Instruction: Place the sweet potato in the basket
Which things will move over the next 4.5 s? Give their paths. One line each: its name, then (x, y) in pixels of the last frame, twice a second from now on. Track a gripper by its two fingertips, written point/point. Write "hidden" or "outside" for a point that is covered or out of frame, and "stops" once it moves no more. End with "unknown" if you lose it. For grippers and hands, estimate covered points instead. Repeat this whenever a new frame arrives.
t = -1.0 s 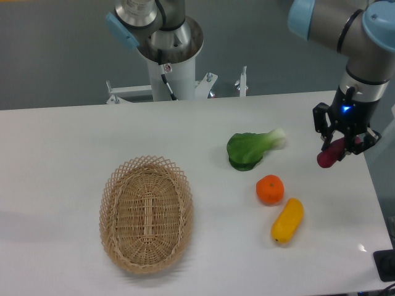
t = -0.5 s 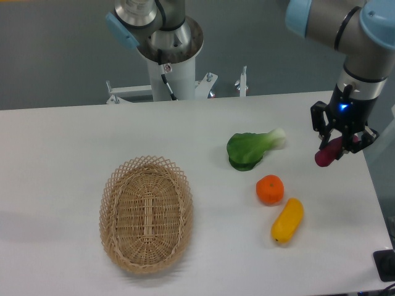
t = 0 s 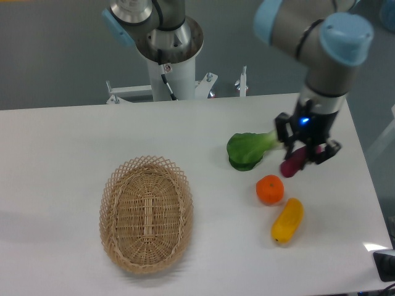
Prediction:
purple sweet potato: (298, 160) (232, 184) (187, 200) (151, 212) (146, 210) stops
gripper: (301, 165)/(288, 157) (235, 189)/(222, 183) (174, 210)/(163, 205) (150, 218)/(141, 212) (144, 215)/(135, 208) (145, 215)/(134, 205) (162, 221)/(138, 201) (224, 210)/(190, 197) (287, 171)/(252, 154) (319, 144)/(288, 123)

